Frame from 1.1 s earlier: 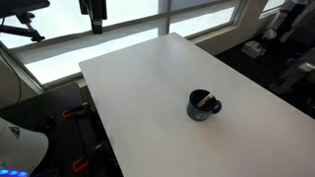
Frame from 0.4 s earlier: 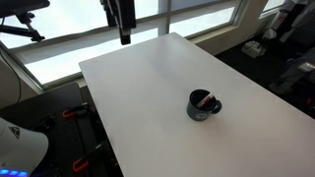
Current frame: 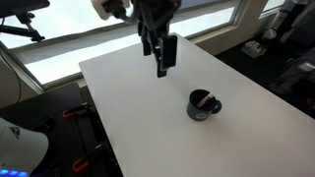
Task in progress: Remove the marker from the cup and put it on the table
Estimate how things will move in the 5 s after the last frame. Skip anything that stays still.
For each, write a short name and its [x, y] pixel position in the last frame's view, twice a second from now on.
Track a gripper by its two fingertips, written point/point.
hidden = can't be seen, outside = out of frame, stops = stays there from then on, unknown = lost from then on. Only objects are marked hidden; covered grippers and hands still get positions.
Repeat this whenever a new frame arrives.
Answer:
gripper: [161, 74]/[148, 55] [197, 92]/[180, 70] [202, 93]/[184, 72] [225, 87]/[202, 71] [233, 80]/[211, 66] [228, 82]/[208, 67] [217, 85]/[200, 69] [215, 95]/[199, 77] [214, 97]/[198, 80] [217, 99]/[201, 84] [215, 102]/[204, 91]

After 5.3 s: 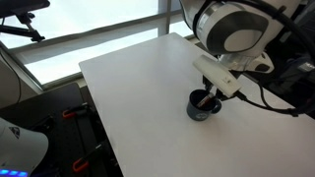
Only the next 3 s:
red and white marker: [203, 102] [203, 101] [204, 95] [201, 81] [188, 69] [179, 71] [175, 79]
gripper: [213, 101]/[206, 94] [212, 100]/[208, 96] [214, 92]/[210, 88] [214, 72]/[210, 69] [199, 58]/[195, 55] [188, 65]/[185, 62] [184, 73]/[181, 70]

